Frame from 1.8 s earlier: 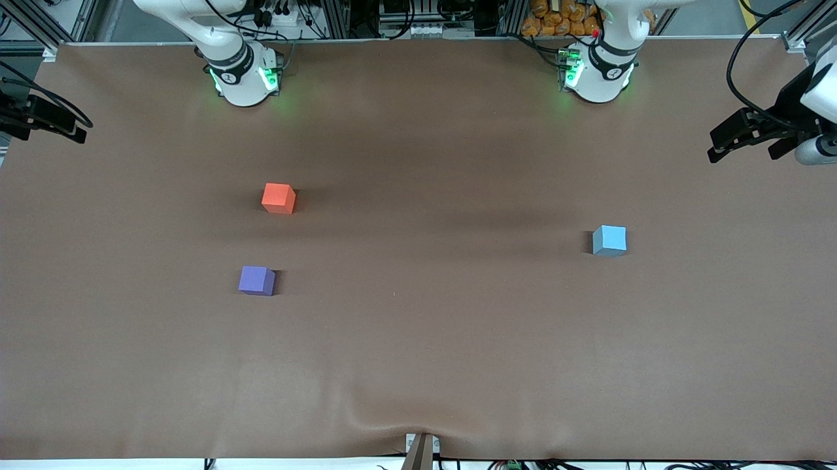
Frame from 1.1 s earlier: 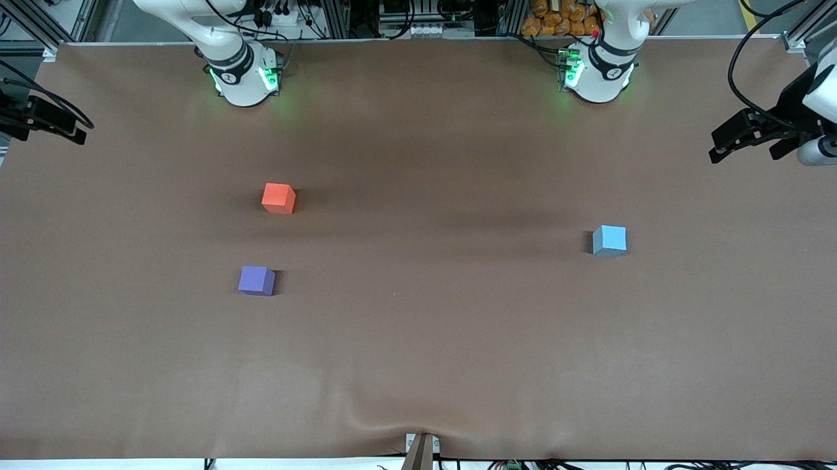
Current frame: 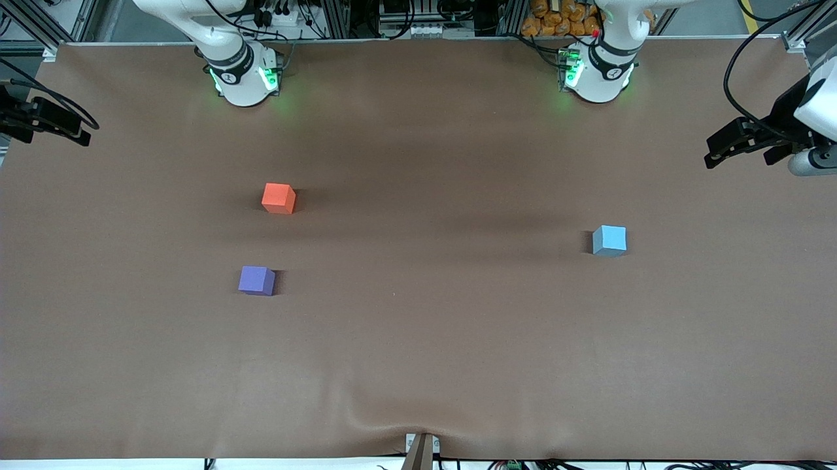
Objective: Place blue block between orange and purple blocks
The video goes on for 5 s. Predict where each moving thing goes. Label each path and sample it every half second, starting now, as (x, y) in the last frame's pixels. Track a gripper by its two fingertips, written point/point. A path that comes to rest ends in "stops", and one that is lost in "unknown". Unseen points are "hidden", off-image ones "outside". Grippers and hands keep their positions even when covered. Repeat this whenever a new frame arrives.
blue block: (609, 240) (609, 240) (609, 240) (609, 240) (609, 240) (609, 240) (609, 240) (609, 240) (604, 243) (579, 250) (539, 254)
robot's left gripper: (709, 164)/(764, 160) (700, 173)/(753, 169) (692, 181)/(743, 177) (670, 204)/(716, 201) (637, 226)/(677, 223) (605, 236)/(641, 236) (594, 243)/(628, 244) (600, 245)/(623, 245) (599, 246)/(618, 246) (579, 262)/(600, 263) (536, 256)/(559, 258)
robot's right gripper: (34, 138)/(87, 141) (46, 139)/(100, 140) (56, 140)/(110, 139) (55, 140)/(109, 139) (47, 139)/(103, 140) (53, 140)/(109, 141) (59, 143)/(115, 143) (69, 147)/(124, 146) (66, 146)/(121, 146) (52, 145)/(108, 147) (39, 146)/(93, 150)

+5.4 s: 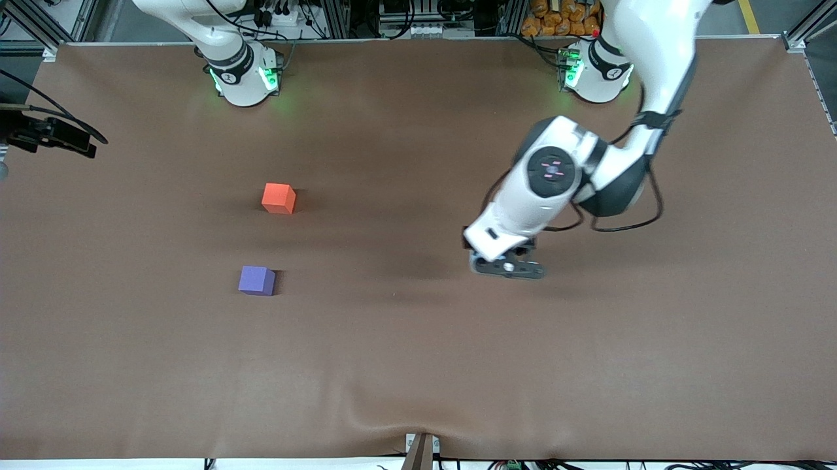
blue block: (487, 253) hidden hidden hidden hidden hidden hidden (382, 242) stops
robot's left gripper: (476, 252)/(499, 254) (425, 242)/(448, 245) (376, 234)/(397, 238) (370, 239)/(390, 242) (372, 241)/(391, 243) (367, 243)/(401, 246) (382, 254)/(419, 254) (461, 279)/(501, 268) (559, 293)/(604, 282) (617, 277)/(665, 267) (677, 244)/(728, 237)
robot's right gripper: (38, 148)/(92, 153) (78, 173)/(126, 175) (142, 208)/(185, 205) (214, 237)/(249, 233) (249, 244)/(282, 239) (263, 240)/(295, 240) (296, 236)/(330, 236) (335, 248)/(369, 248) (364, 245)/(398, 243) (368, 243)/(400, 243) (372, 245)/(391, 246)

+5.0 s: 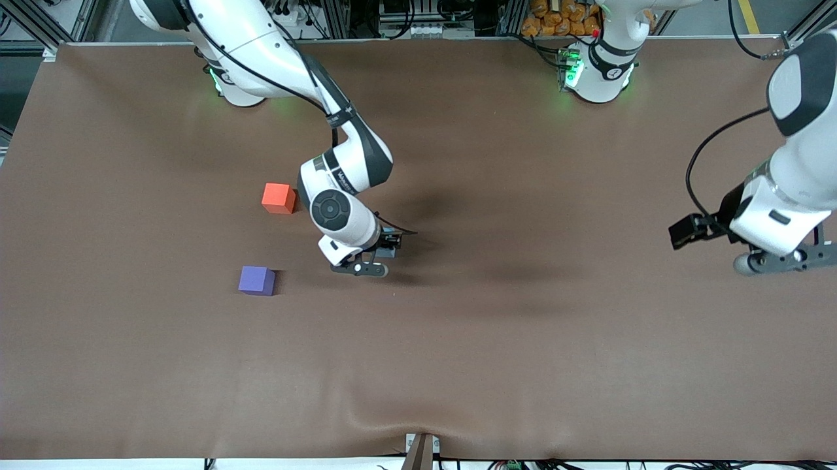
blue block: (382, 242) (339, 239) (286, 231) (265, 233) stops
robot's left gripper: (676, 245)/(728, 239) (678, 207)/(731, 200) (683, 191)/(738, 188) (695, 187)/(750, 186) (697, 180)/(752, 178) (701, 175)/(756, 173) (709, 176)/(764, 173) stops
robot's right gripper: (372, 244)/(391, 246) (330, 242)/(349, 245) (271, 231)/(290, 233) (249, 235)/(267, 236) (255, 238)/(273, 239) (257, 240)/(275, 242) (241, 240)/(274, 242) (141, 234)/(181, 236) (44, 177)/(94, 174) (17, 143)/(71, 141) (14, 142)/(70, 140)

